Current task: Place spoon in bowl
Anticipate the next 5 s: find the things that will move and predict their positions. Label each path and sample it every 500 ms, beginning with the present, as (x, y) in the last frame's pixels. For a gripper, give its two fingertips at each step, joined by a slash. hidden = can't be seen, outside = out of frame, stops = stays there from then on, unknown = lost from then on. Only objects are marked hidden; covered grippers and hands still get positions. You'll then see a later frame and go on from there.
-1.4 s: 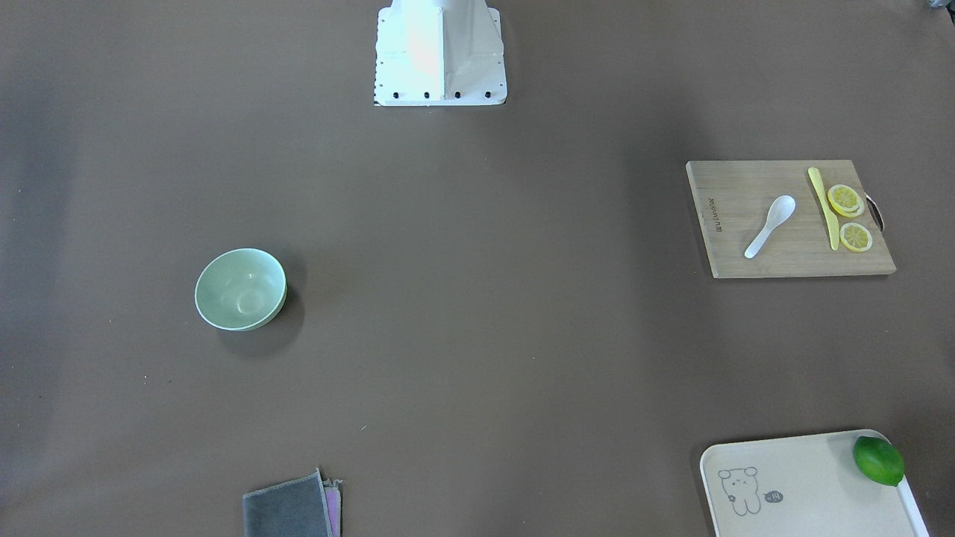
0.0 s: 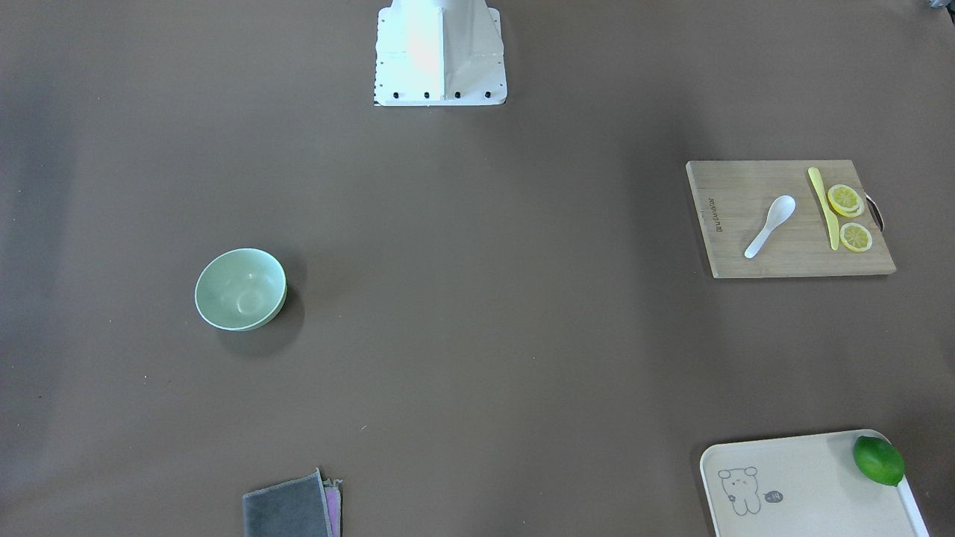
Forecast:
light green bowl: (240, 289) (240, 289) (240, 289) (240, 289) (240, 289) (240, 289) (240, 289) (240, 289) (240, 289) (269, 283) (339, 268)
robot's left gripper: outside outside outside outside outside outside/(928, 211) (936, 232)/(881, 221) (925, 233)/(870, 221) stops
robot's right gripper: outside outside outside outside outside outside (120, 255)/(59, 279) (208, 276)/(152, 292) (232, 284)/(182, 298) (228, 292)/(212, 296) (277, 290)/(274, 290)

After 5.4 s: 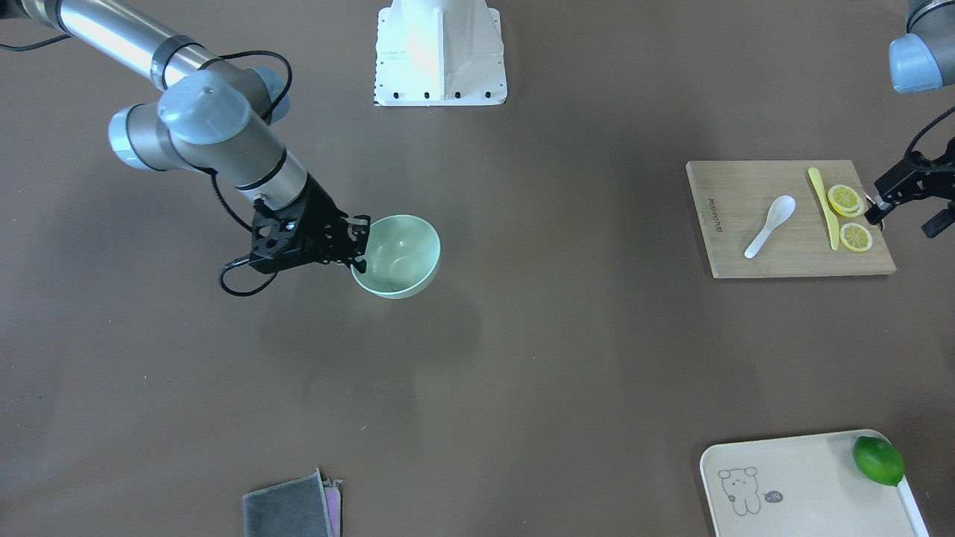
light green bowl: (395, 257) (434, 263) (462, 269) stops
robot's left gripper: (925, 233)/(871, 221) (926, 240)/(872, 226) (924, 245)/(870, 230) (870, 250)/(818, 229) (812, 254)/(763, 229) (816, 255)/(769, 229) (807, 258)/(764, 231) (802, 256)/(760, 228) (790, 255)/(750, 226) (774, 250)/(752, 234) (765, 234)/(761, 231)
robot's right gripper: (364, 270)/(361, 271) (416, 279)/(413, 279) (431, 278)/(426, 279) (446, 276)/(409, 285) (406, 282)/(354, 295) (345, 287)/(293, 302) (322, 291)/(270, 306) (319, 292)/(266, 307) (325, 290)/(272, 306) (331, 286)/(279, 302) (338, 281)/(286, 297)

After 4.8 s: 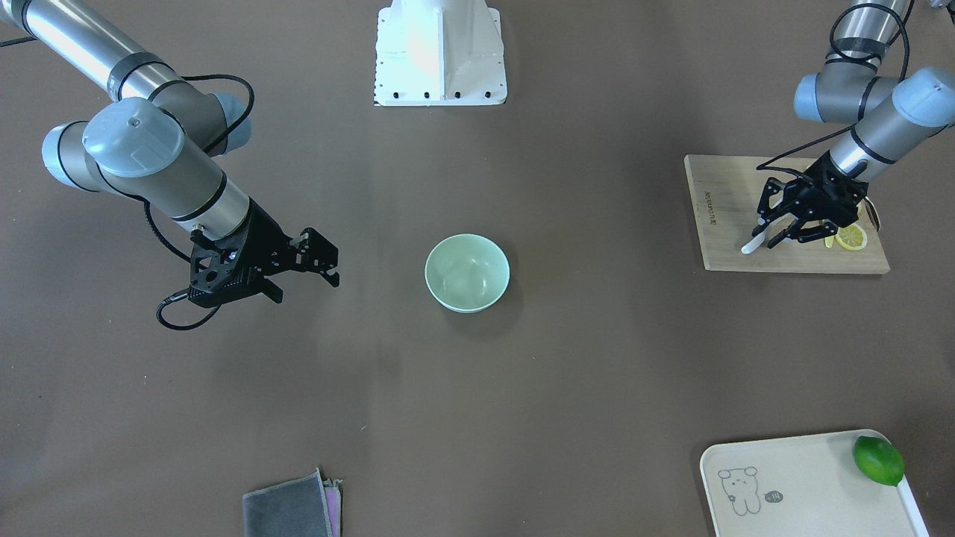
white spoon: (770, 224) (768, 222) (761, 223) (685, 257) (610, 287) (545, 289) (480, 292) (464, 292) stops
robot's left gripper: (768, 240)/(757, 232) (763, 230)/(760, 228) (739, 250)/(735, 248) (667, 288)/(663, 286) (547, 297)/(543, 296) (474, 303)/(470, 302) (471, 304)/(466, 303) (493, 299)/(463, 293) (569, 283)/(510, 271) (725, 282)/(662, 267) (886, 259)/(824, 245)
robot's right gripper: (337, 282)/(285, 297) (340, 280)/(288, 296) (343, 277)/(291, 294) (341, 277)/(290, 294) (332, 281)/(280, 297) (285, 289)/(232, 306) (277, 290)/(224, 307) (274, 292)/(221, 309) (213, 301)/(158, 319) (86, 275)/(32, 295) (65, 247)/(9, 267)

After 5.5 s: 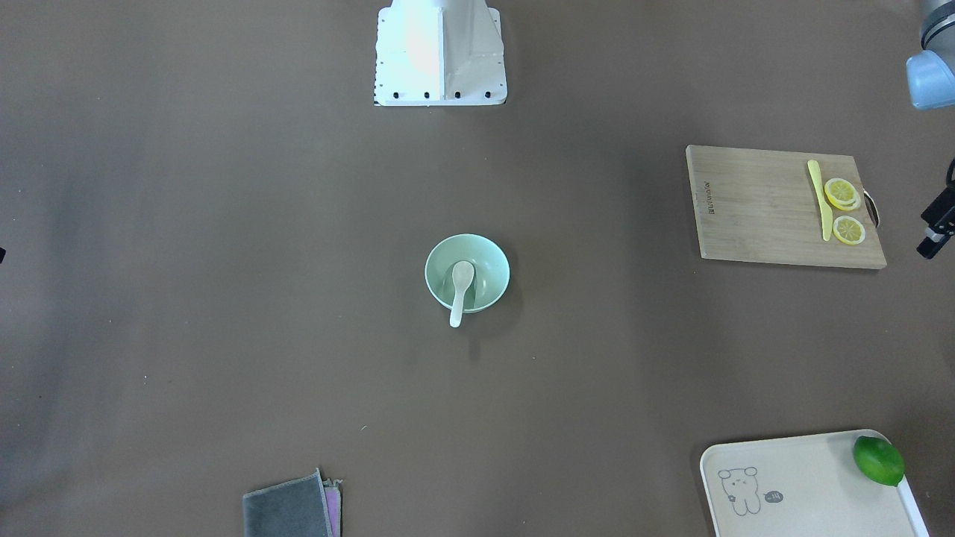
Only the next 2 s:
robot's left gripper: outside/(922, 254) outside outside stops
robot's right gripper: (5, 261)/outside outside outside outside outside

